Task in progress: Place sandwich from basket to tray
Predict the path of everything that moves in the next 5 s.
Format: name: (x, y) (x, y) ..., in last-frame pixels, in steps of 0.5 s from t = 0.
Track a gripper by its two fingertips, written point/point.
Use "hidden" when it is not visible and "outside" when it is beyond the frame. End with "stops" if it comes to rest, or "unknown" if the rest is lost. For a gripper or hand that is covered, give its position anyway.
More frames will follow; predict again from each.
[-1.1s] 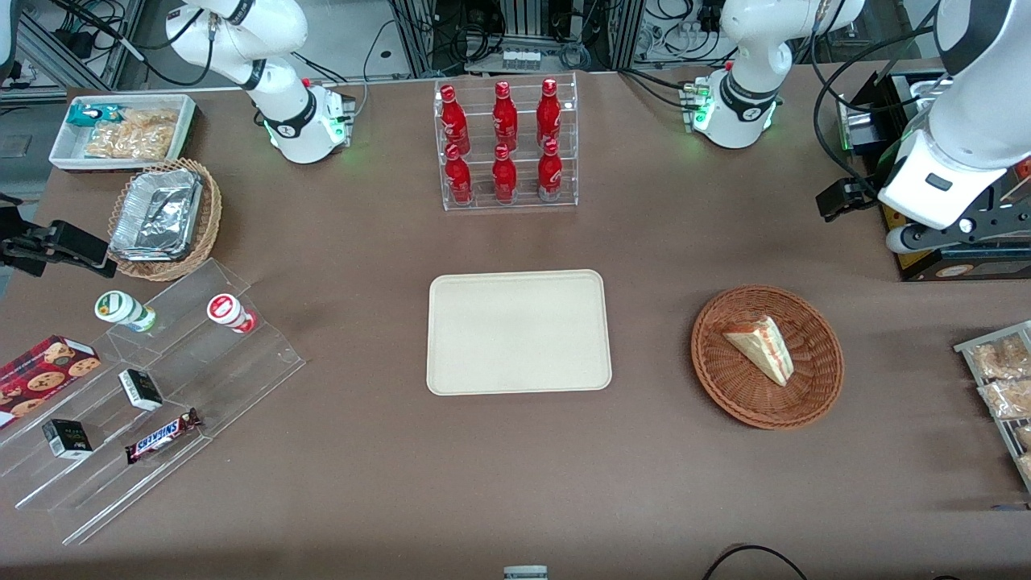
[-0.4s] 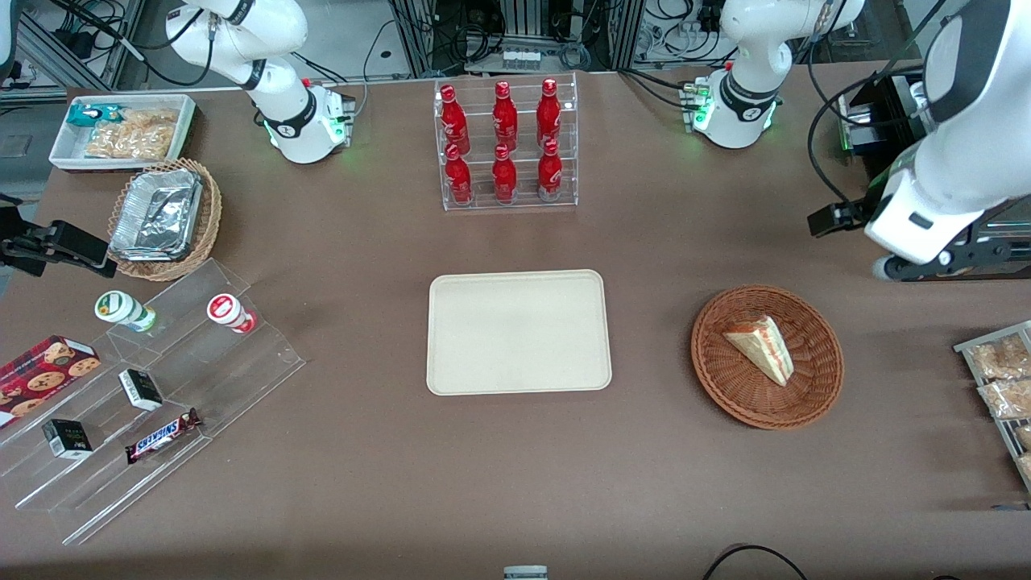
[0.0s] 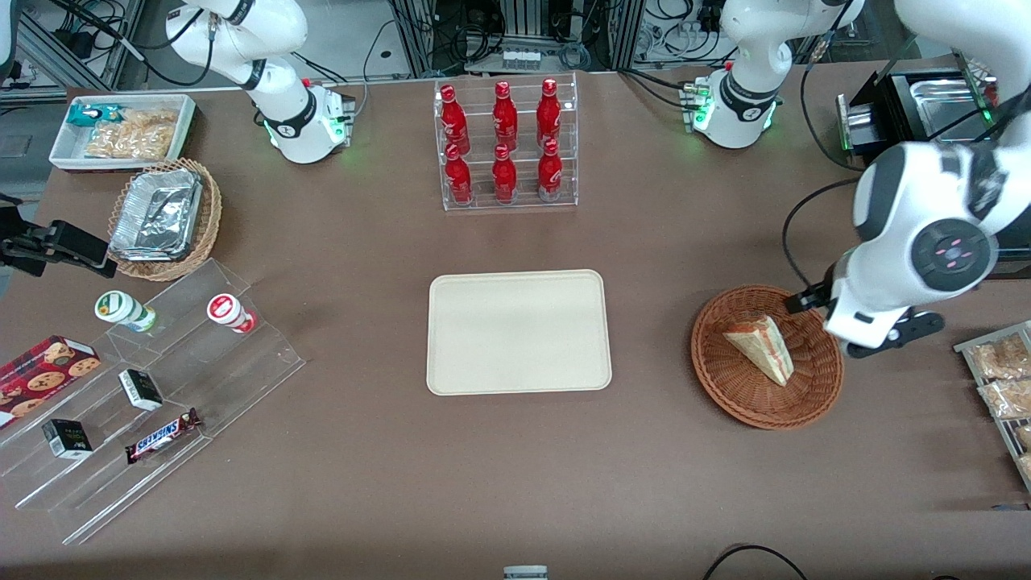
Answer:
triangular sandwich: (762, 348) (762, 348) (760, 348) (697, 342) (634, 336) (574, 330) (552, 328) (531, 326) (520, 325) stops
gripper: (797, 302)/(848, 282) (757, 334)/(796, 309) (738, 348)/(771, 326) (755, 344)/(768, 336) (680, 335)/(689, 332) (558, 304)/(571, 303) (507, 300)/(523, 299) (514, 309)/(530, 308) (502, 315)/(537, 313) (533, 342)/(580, 333) (674, 317)/(732, 304)

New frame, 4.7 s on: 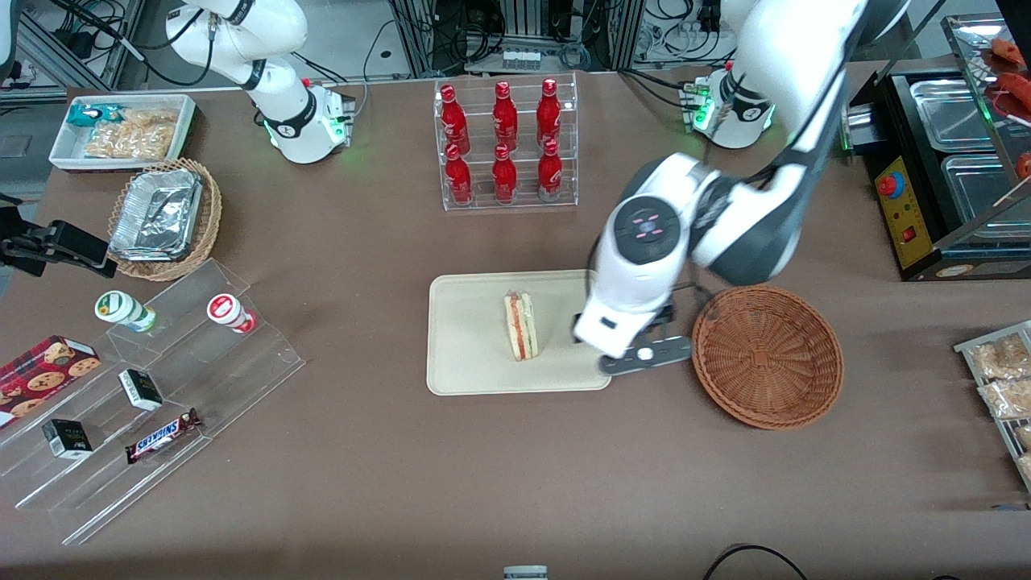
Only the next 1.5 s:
gripper: (591, 341)/(643, 328) (757, 283)/(820, 274) (838, 220)/(907, 208) (838, 204)/(908, 197)

